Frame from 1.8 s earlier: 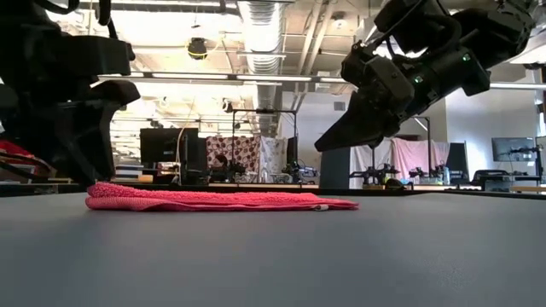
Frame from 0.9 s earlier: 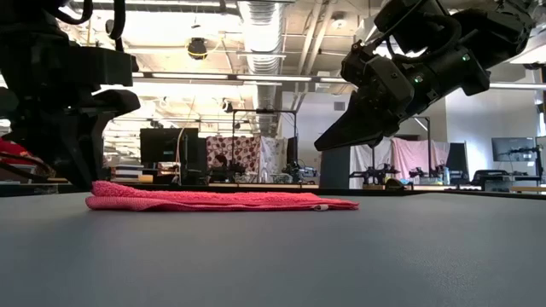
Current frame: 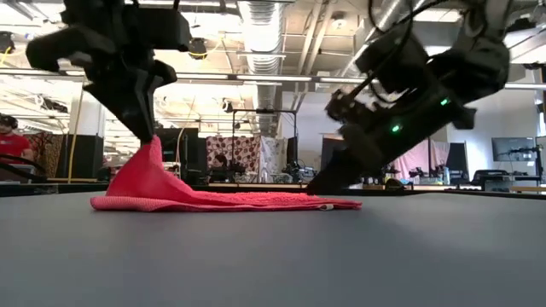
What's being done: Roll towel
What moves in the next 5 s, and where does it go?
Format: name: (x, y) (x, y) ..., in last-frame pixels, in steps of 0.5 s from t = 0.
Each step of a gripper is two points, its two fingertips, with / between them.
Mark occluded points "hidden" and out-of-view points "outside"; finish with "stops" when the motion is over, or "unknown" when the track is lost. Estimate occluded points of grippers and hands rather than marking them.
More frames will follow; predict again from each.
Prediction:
pink towel: (205, 191) (202, 189) (216, 196) (222, 201) (223, 201) (224, 201) (224, 201) (224, 200) (226, 200) (222, 197) (216, 193)
left gripper: (147, 142)/(153, 139) (94, 141)/(100, 139) (98, 152)/(106, 151) (137, 177)/(147, 173) (162, 208)/(174, 201) (168, 214)/(180, 206) (168, 211)/(179, 203) (169, 211)/(179, 203) (173, 209)/(180, 203) (173, 197)/(179, 192) (172, 183)/(178, 178)
right gripper: (305, 188)/(310, 194) (301, 193)/(308, 199) (305, 193)/(314, 200) (306, 188)/(315, 194) (304, 179)/(309, 184) (303, 176)/(308, 181) (302, 176)/(307, 181) (301, 176)/(306, 181) (308, 180)/(314, 186) (311, 188)/(317, 194) (312, 196)/(318, 202)

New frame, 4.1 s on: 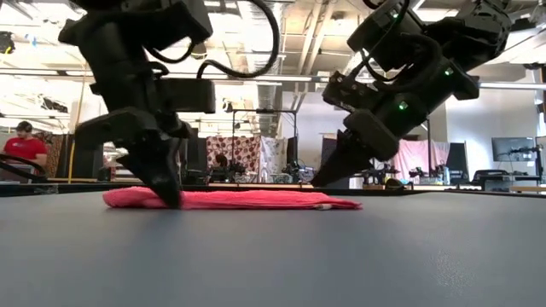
pink towel: (226, 200) (221, 196) (215, 192) (228, 192) (268, 197) (292, 200) (292, 200) (292, 201) (295, 201) stops
left gripper: (174, 208)/(180, 203) (173, 194)/(179, 189) (171, 179)/(177, 174) (170, 171)/(177, 166) (170, 171)/(177, 167) (174, 175)/(181, 172) (184, 184)/(190, 181) (184, 194)/(193, 191) stops
right gripper: (311, 182)/(317, 188) (311, 190)/(317, 196) (312, 198)/(318, 205) (327, 203)/(333, 209) (362, 202)/(369, 209) (389, 202)/(397, 208) (403, 201)/(412, 208) (418, 202)/(428, 209) (389, 157)/(396, 163) (360, 163)/(365, 167) (346, 190)/(351, 193)

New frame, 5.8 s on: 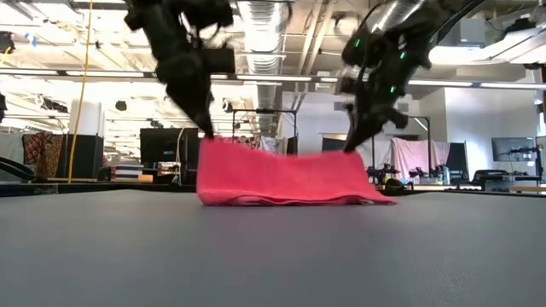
pink towel: (285, 177) (308, 189) (331, 202) (350, 212) (351, 213) (326, 217) (294, 222) (288, 221) (254, 220) (250, 227) (247, 232)
left gripper: (209, 139)/(213, 136) (190, 143)/(196, 140) (171, 148)/(179, 144) (165, 159)/(174, 155) (210, 198)/(217, 194) (229, 185)/(237, 181) (243, 159)/(251, 154) (206, 212)/(214, 209) (182, 207)/(190, 206) outside outside
right gripper: (344, 150)/(349, 153) (413, 165)/(419, 168) (482, 180)/(490, 184) (525, 193)/(534, 198) (464, 200)/(472, 205) (405, 175)/(412, 179) (346, 142)/(352, 146) (419, 196)/(426, 201) (358, 194)/(364, 199) (374, 133)/(389, 139) (384, 110)/(411, 123)

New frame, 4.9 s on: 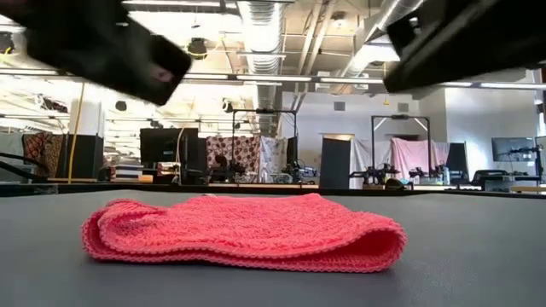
pink towel: (247, 232) (247, 232) (247, 232) (247, 232) (238, 231) (234, 230) (248, 238) (272, 252) (286, 260) stops
left gripper: outside (4, 155)/(79, 150) (49, 224)/(145, 188) (58, 229)/(151, 194) (63, 251)/(112, 227) (62, 258)/(94, 240) (43, 244)/(82, 227) (16, 222)/(65, 203) outside outside (0, 252)/(104, 207)
right gripper: (386, 85)/(409, 90) (372, 210)/(415, 252) (363, 181)/(441, 246) (352, 200)/(409, 250) (353, 214)/(389, 253) (360, 222)/(375, 256) outside outside outside outside outside

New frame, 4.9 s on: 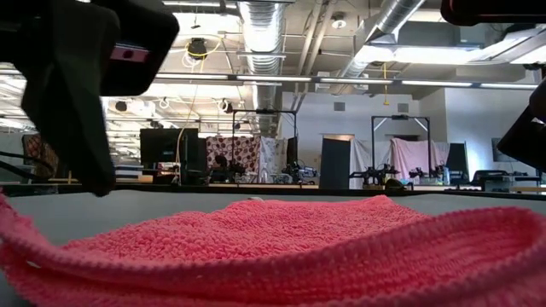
pink towel: (286, 260) (286, 260) (307, 254) (312, 251) (309, 251) (309, 251) (309, 252) (307, 251) (321, 215) (319, 220) (313, 237)
left gripper: (0, 239)/(104, 194) (0, 303)/(102, 258) (63, 284)/(116, 254) (82, 251)/(114, 229) (85, 230)/(118, 211) (87, 227)/(120, 208) (83, 224)/(119, 205) (52, 222)/(91, 198) (70, 184)/(107, 165) outside outside

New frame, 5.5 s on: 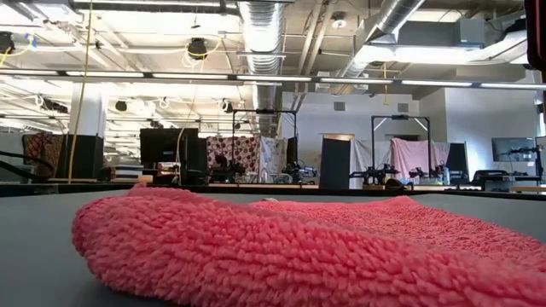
pink towel: (307, 253) (307, 253) (307, 254) (313, 252) (317, 250) (317, 249) (317, 249) (311, 248) (303, 247) (287, 248) (273, 249)
left gripper: outside (0, 205)/(169, 164) (33, 246)/(177, 191) (76, 279)/(151, 233) (80, 282)/(122, 248) (62, 279)/(109, 248) (57, 279)/(107, 247) (56, 280)/(107, 247) (54, 280)/(103, 247) (38, 253)/(87, 231) (21, 217)/(68, 209)

